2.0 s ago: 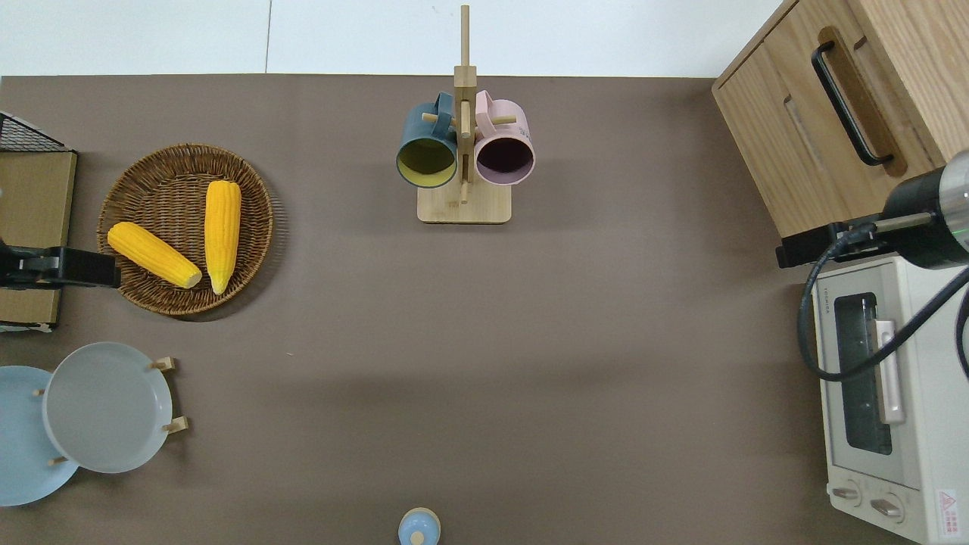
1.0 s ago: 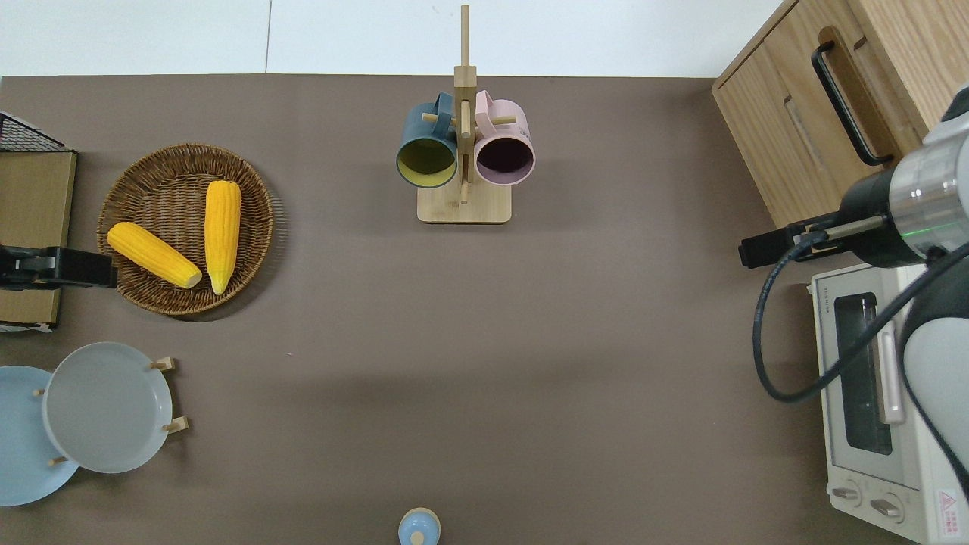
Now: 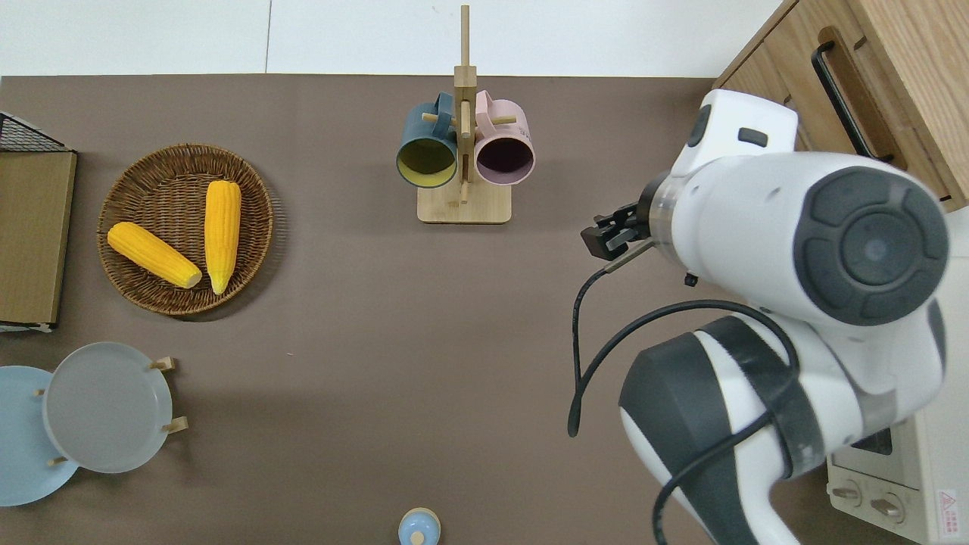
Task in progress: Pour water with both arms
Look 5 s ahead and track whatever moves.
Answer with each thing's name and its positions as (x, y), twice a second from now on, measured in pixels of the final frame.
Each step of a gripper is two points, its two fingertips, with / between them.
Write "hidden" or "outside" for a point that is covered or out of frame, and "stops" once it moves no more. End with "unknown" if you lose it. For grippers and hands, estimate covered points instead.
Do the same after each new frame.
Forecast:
right gripper: (592, 248)/(600, 229) (557, 226)/(573, 210) (535, 213)/(556, 202) (520, 209)/(545, 200) (517, 198)/(544, 192) (515, 188)/(543, 184) (513, 178)/(542, 175) (512, 172)/(540, 170) (510, 167)/(534, 166) (510, 164)/(528, 164) (512, 163)/(525, 163)

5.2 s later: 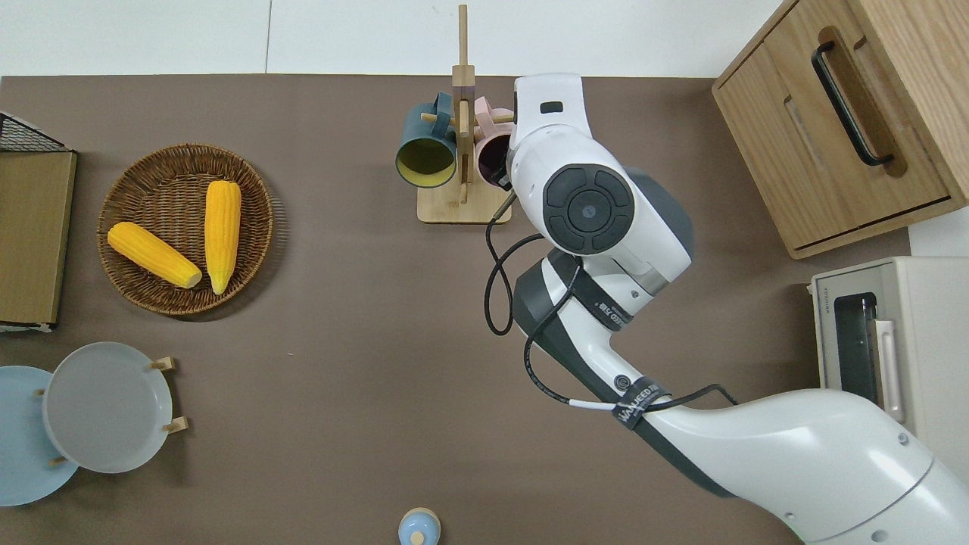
pink mug: (503, 145) (505, 145) (506, 144) (507, 143) (510, 144) (517, 146) (530, 149) (556, 150) (606, 144) (635, 168) (611, 216)
right gripper: (513, 162)/(525, 162) (516, 159)/(528, 159) (518, 157)/(530, 157) (519, 155)/(531, 155) (522, 155)/(534, 155) (529, 156)/(541, 156) (542, 159)/(554, 159) (567, 160)/(580, 161) (616, 156)/(628, 157) (646, 179)/(658, 182) (630, 225)/(643, 230)

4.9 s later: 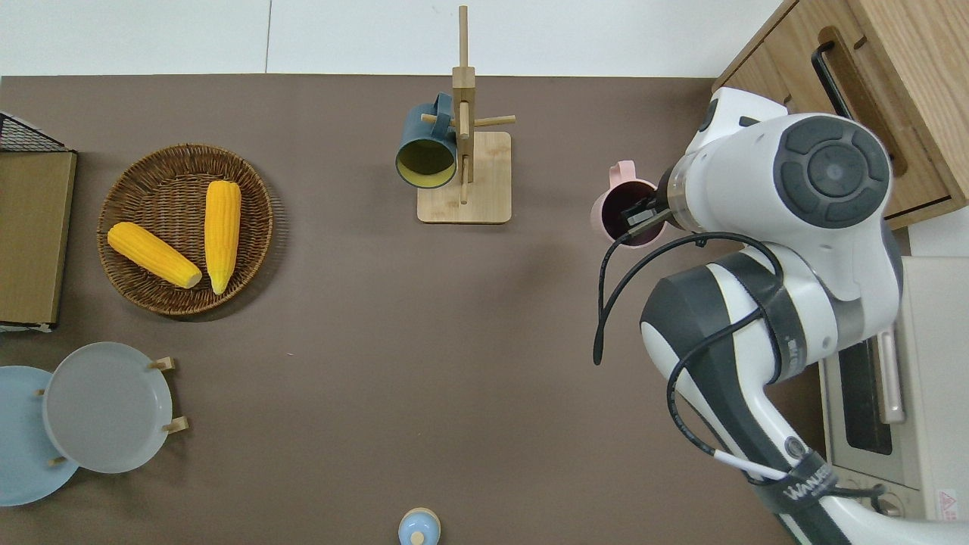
pink mug: (627, 207) (568, 242) (501, 280) (443, 298) (389, 306) (358, 313) (349, 320) (339, 327) stops
clear water bottle: hidden hidden hidden (50, 271) (100, 302) (130, 326) (142, 331) (155, 335) (166, 339) (177, 343) (198, 360)
left gripper: outside outside outside (35, 293)/(46, 248) (89, 324)/(93, 279) (121, 346)/(125, 305) (136, 350)/(138, 309) (150, 355)/(151, 314) (163, 359)/(164, 318) (174, 364)/(175, 322) (202, 380)/(193, 339)
right gripper: (645, 216)/(657, 221) (589, 249)/(603, 254) (522, 286)/(536, 289) (463, 304)/(476, 307) (408, 309)/(420, 312) (376, 315)/(389, 318) (366, 321)/(379, 324) (356, 326)/(369, 329) (349, 327)/(365, 330) (349, 317)/(371, 322) (393, 285)/(415, 292)

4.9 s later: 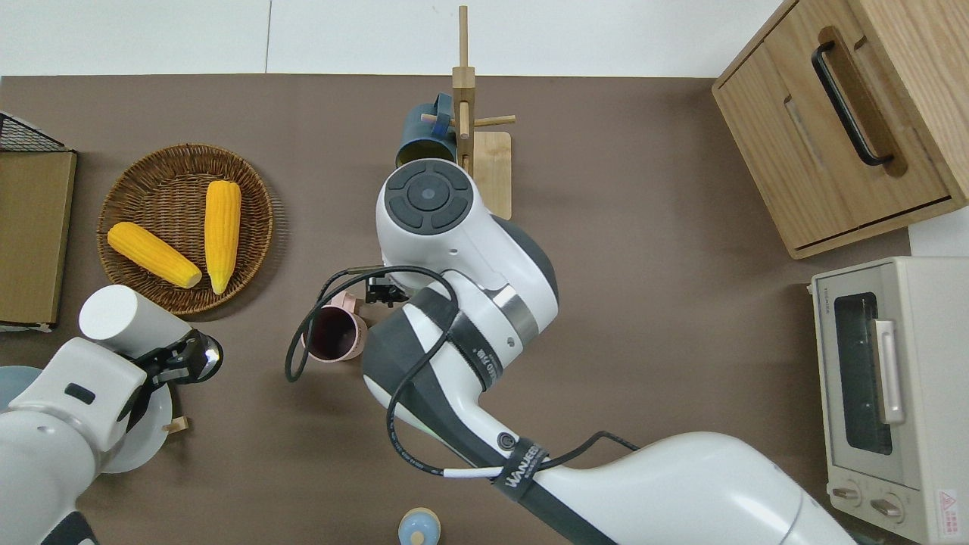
clear water bottle: (195, 357) (217, 377) (247, 398) (282, 421) (297, 431) (307, 429) (314, 426) stops
left gripper: (198, 377)/(191, 336) (225, 397)/(211, 357) (259, 418)/(239, 380) (296, 441)/(272, 404) (312, 450)/(285, 415) (325, 440)/(293, 412) (335, 428)/(299, 407) (345, 416)/(304, 402) (345, 413)/(304, 400) stops
right gripper: (375, 292)/(398, 298) (509, 241)/(527, 251) (615, 224)/(627, 227) (710, 230)/(716, 217) (769, 247)/(772, 230) (792, 244)/(793, 229) (787, 243)/(787, 227) (780, 242)/(779, 226) stops

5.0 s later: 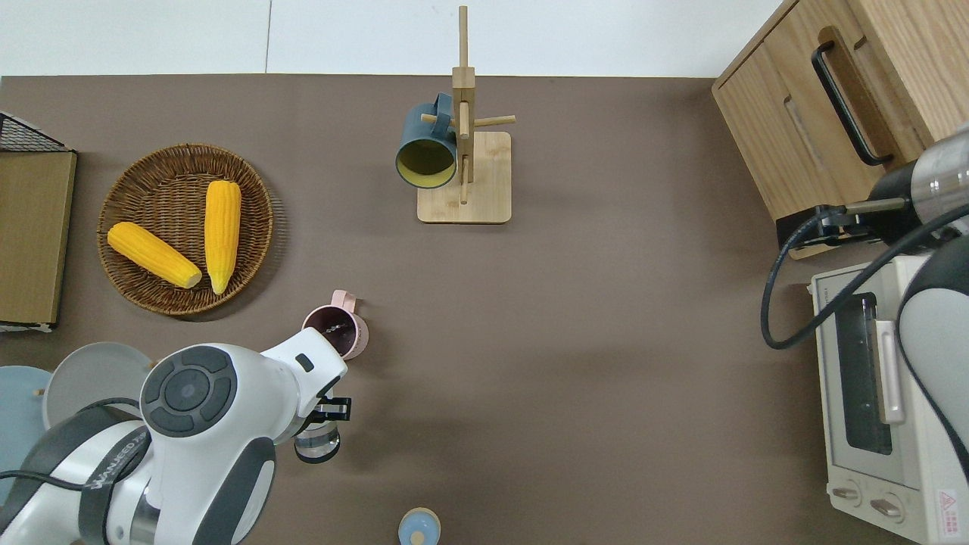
clear water bottle: (318, 424) (317, 427) (316, 427) (314, 428) (312, 430) (310, 430) (271, 404) (229, 376) (139, 325) (9, 254) hidden
left gripper: (345, 407)/(304, 395) (344, 409)/(303, 397) (343, 409)/(302, 397) (342, 409)/(301, 397) (340, 409)/(299, 398) (338, 406)/(295, 397) (288, 396)/(259, 375) (235, 385)/(220, 352) outside outside outside

